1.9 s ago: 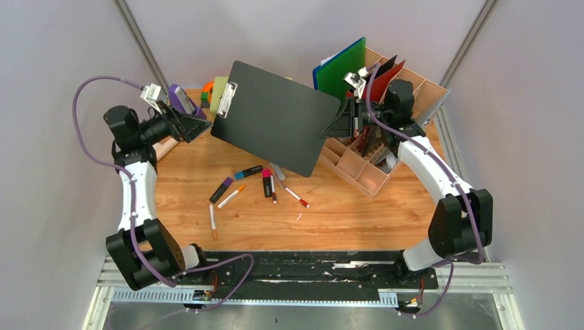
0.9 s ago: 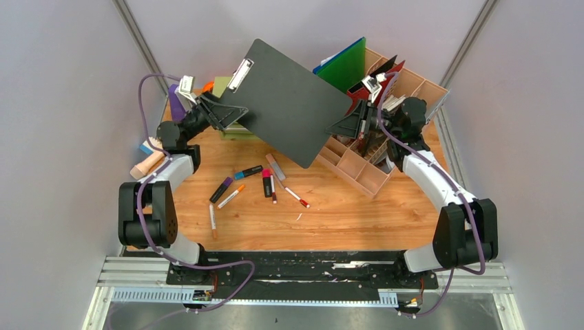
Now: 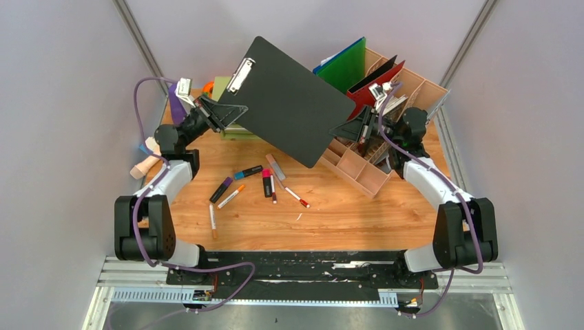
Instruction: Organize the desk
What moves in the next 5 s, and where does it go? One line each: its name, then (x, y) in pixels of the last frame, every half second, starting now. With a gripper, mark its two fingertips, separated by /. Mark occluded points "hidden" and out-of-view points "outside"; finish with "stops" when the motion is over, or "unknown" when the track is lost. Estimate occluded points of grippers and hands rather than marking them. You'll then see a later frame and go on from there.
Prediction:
black clipboard: (285, 102) (286, 93) (293, 96) (301, 104) (340, 99) (375, 96) (397, 102) (406, 110) (409, 111) (410, 117) (412, 123)
robot's left gripper: (247, 106)/(247, 106) (253, 98)/(253, 98) (251, 93)/(251, 93) (260, 104)/(260, 104) (314, 90)/(314, 90) (359, 86)/(359, 86) (380, 94)/(380, 94) (395, 107)/(395, 107) (400, 105)/(400, 105) (404, 112)/(404, 112) (406, 124)/(406, 124)
robot's right gripper: (330, 130)/(330, 130) (345, 122)/(352, 118) (385, 101)/(408, 87) (403, 119)/(433, 112) (440, 127)/(466, 133) (447, 148)/(464, 158) (446, 149)/(461, 158) stops

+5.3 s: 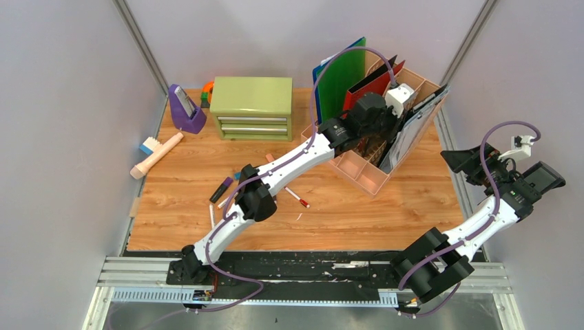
black clipboard: (412, 126) (412, 130) (412, 132) (412, 132) (412, 132) (412, 132) (412, 132) (421, 121) (434, 110) (449, 105) (458, 103)
pink file organizer: (378, 123) (378, 123) (378, 123) (378, 123) (378, 123) (378, 123) (378, 123) (381, 117) (391, 112) (404, 111) (411, 111)
green folder: (341, 84) (341, 84) (341, 84) (341, 84) (341, 84) (341, 84) (341, 84) (342, 86) (349, 88) (363, 89) (371, 90)
red folder: (367, 98) (367, 98) (367, 98) (367, 98) (367, 98) (367, 98) (367, 98) (371, 97) (380, 95) (394, 94) (402, 94)
dark-covered books: (382, 124) (382, 124) (382, 124) (382, 124) (382, 124) (382, 124) (382, 124) (386, 118) (398, 112) (414, 110) (423, 109)
pale blue clipboard: (415, 134) (415, 134) (415, 134) (415, 134) (415, 134) (415, 134) (415, 134) (425, 124) (437, 113) (453, 107) (462, 104)
robot's left gripper: (404, 126)/(407, 128) (399, 120)/(411, 133) (371, 98)/(389, 125) (299, 119)/(316, 147) (209, 126)/(234, 144) (191, 137)/(218, 147) (203, 136)/(227, 148) (211, 130)/(234, 141) stops
robot's right gripper: (443, 151)/(457, 159) (442, 151)/(456, 159) (437, 152)/(452, 158) (427, 152)/(444, 154) (401, 156)/(422, 149) (355, 171)/(371, 150) (351, 199)/(363, 183) (371, 193)/(374, 189) (400, 188)/(403, 185) (424, 181)/(427, 177) (435, 167)/(448, 151)

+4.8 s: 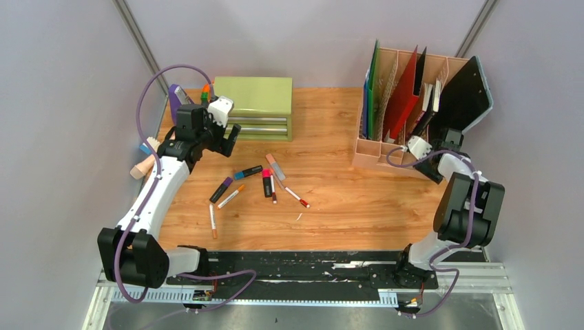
green drawer box: (253, 108) (253, 108) (253, 108) (253, 108) (253, 108) (253, 109) (257, 112) (262, 116) (266, 119) stops
robot's left gripper: (210, 130)/(234, 142) (210, 131)/(233, 143) (195, 124)/(220, 129) (194, 102)/(217, 101) (209, 98)/(229, 94) (217, 105)/(234, 101) (222, 114)/(241, 110) (228, 119)/(249, 118) (216, 84)/(241, 91) (227, 79)/(249, 80) (238, 86)/(257, 87)
robot's right gripper: (436, 177)/(445, 166) (405, 165)/(417, 148) (330, 155)/(343, 133) (291, 126)/(307, 109) (281, 126)/(297, 113) (280, 126)/(291, 118) (287, 130)/(297, 123) (292, 129)/(307, 118) (291, 138)/(304, 128) (288, 145)/(300, 138) (294, 134)/(307, 128)

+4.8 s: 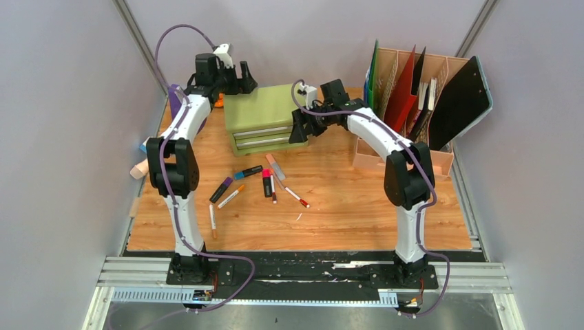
robot's left gripper: (237, 85)/(257, 84) (235, 95)/(254, 97) (233, 105)/(252, 108) (233, 113)/(252, 114) stops
robot's right gripper: (291, 141)/(304, 134) (296, 124)/(309, 120) (296, 122)/(308, 121) (289, 130)/(297, 135) (284, 129)/(289, 138) (282, 124)/(286, 134) (283, 119)/(284, 131) (281, 123)/(280, 130) (281, 124)/(281, 131) (282, 130)/(283, 132) (282, 131)/(286, 140)

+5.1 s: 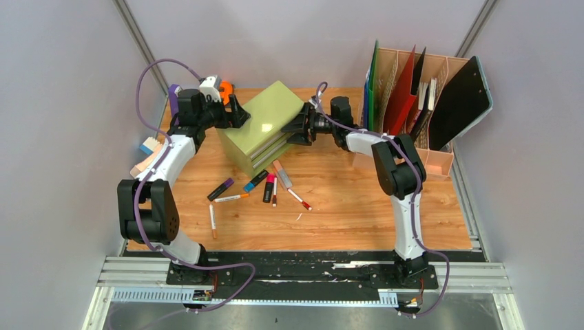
green drawer box: (262, 128) (262, 128) (266, 127) (269, 127) (272, 127) (273, 128) stops
blue-capped black highlighter: (255, 181) (257, 181) (261, 183) (265, 185) (267, 186) stops
orange-capped grey highlighter: (282, 174) (283, 174) (285, 174) (288, 174) (291, 173) stops
brown-capped white marker: (275, 191) (275, 191) (276, 195) (276, 199) (276, 202) stops
robot's left gripper: (231, 115)/(251, 116) (232, 115)/(251, 116) (239, 118)/(255, 121) (244, 120)/(260, 124) (244, 120)/(260, 123) (244, 120)/(260, 124) (245, 121)/(261, 124) (246, 126)/(262, 128) (248, 128)/(264, 130) (245, 127)/(260, 128) (237, 128)/(251, 127)
robot's right gripper: (282, 130)/(286, 140) (282, 121)/(285, 131) (292, 109)/(295, 120) (293, 113)/(295, 123) (288, 123)/(288, 131) (289, 124)/(288, 132) (290, 126)/(291, 134) (292, 127)/(294, 135) (295, 128)/(298, 135) (298, 117)/(302, 125) (297, 120)/(302, 127)

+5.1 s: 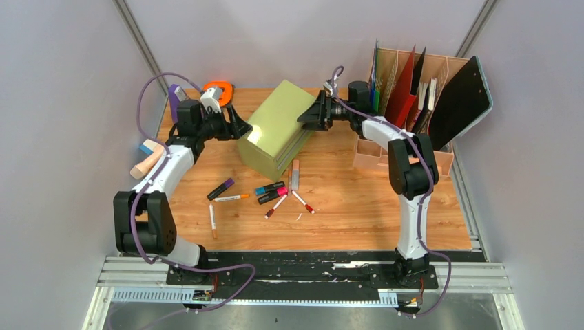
robot's right gripper: (297, 120)/(302, 127) (294, 122)/(301, 129) (294, 121)/(296, 131) (290, 123)/(289, 131) (291, 123)/(290, 131) (294, 124)/(293, 132) (299, 124)/(298, 133) stops

